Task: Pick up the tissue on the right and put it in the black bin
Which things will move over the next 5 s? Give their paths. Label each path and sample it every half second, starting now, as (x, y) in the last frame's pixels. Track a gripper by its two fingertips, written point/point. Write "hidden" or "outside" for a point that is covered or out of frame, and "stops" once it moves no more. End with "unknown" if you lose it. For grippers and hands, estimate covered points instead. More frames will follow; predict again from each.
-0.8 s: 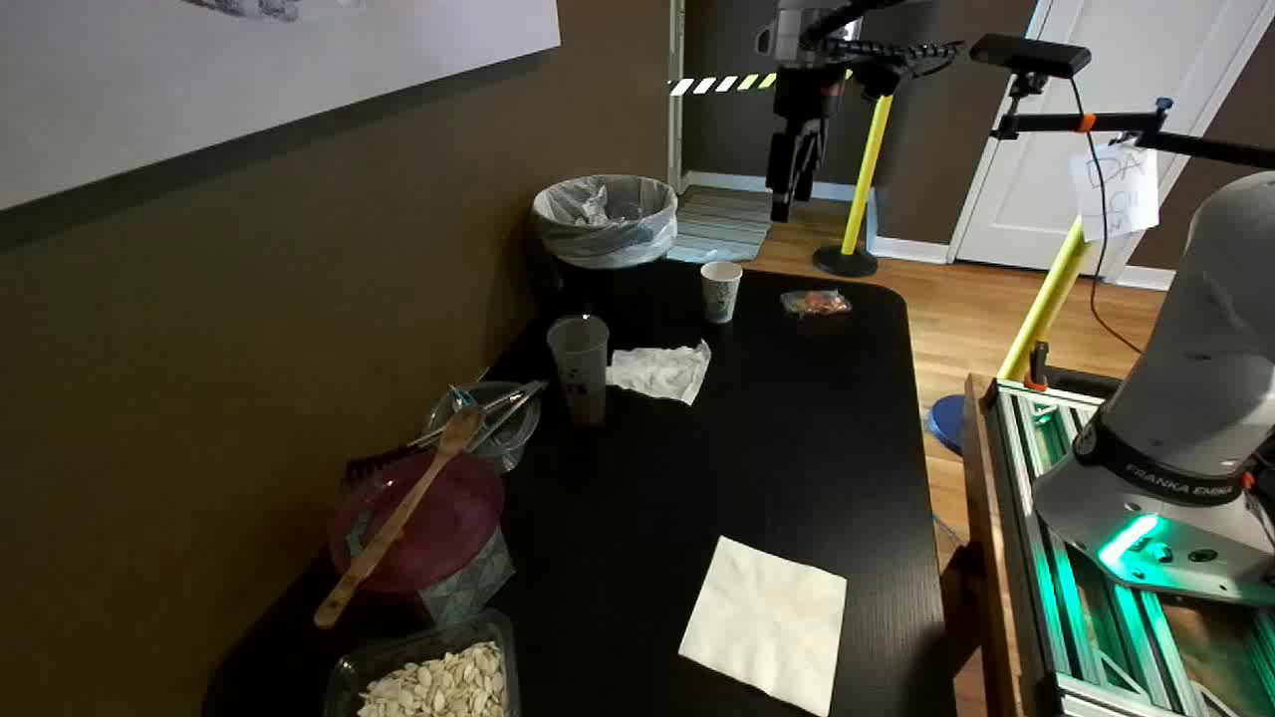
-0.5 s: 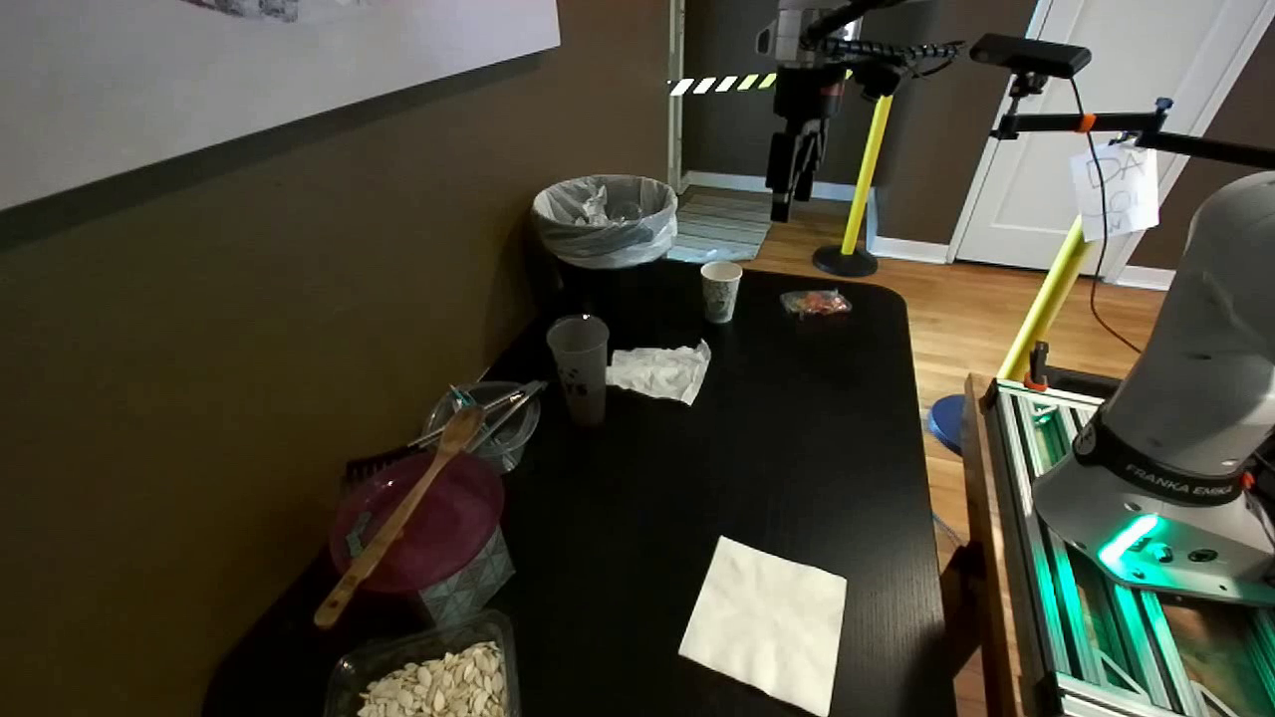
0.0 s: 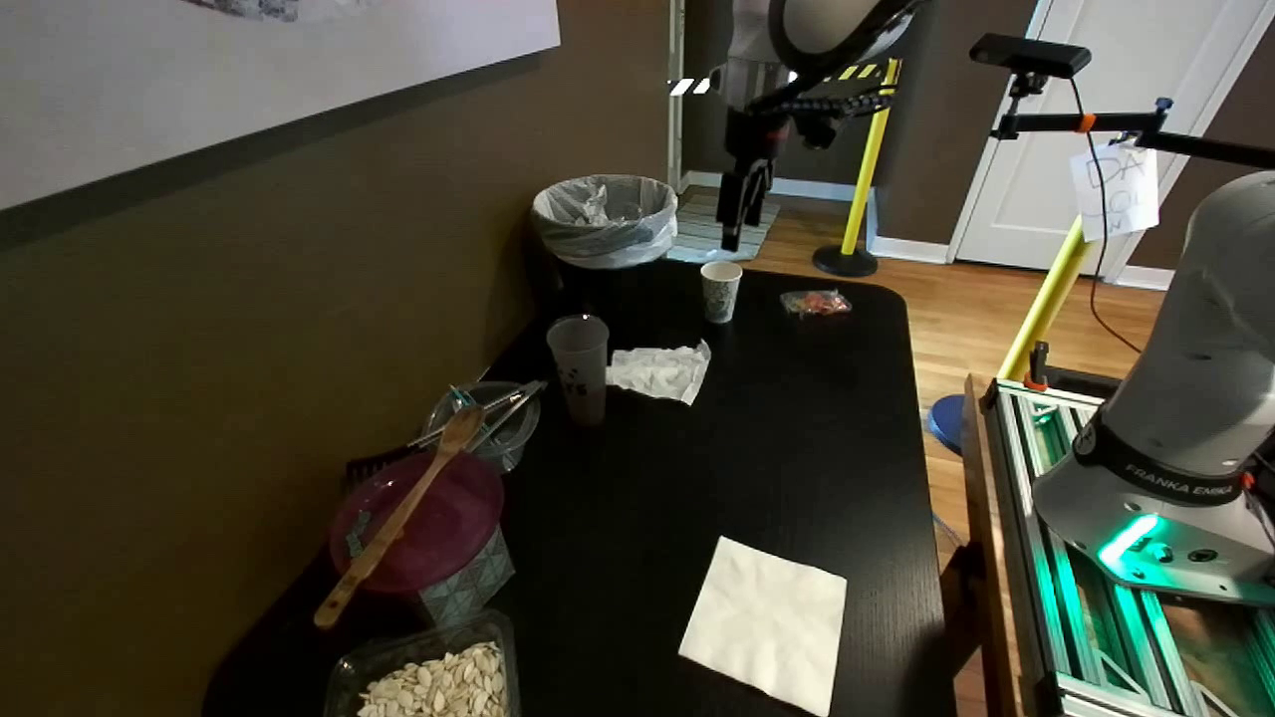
crumpled white tissue: (661, 372) (661, 372) (661, 372) (661, 372) (661, 370) (667, 366) (659, 293) (644, 186) (624, 124) (615, 162) (631, 198)
gripper: (752, 225)/(732, 249) (696, 267)/(676, 294) (675, 301)/(654, 327) (668, 334)/(645, 360) (670, 355)/(652, 376) (667, 366)/(662, 371) (682, 309)/(681, 310) (664, 197)/(663, 197) (631, 107)/(630, 107) (617, 157)/(616, 157) (637, 190)/(626, 196)

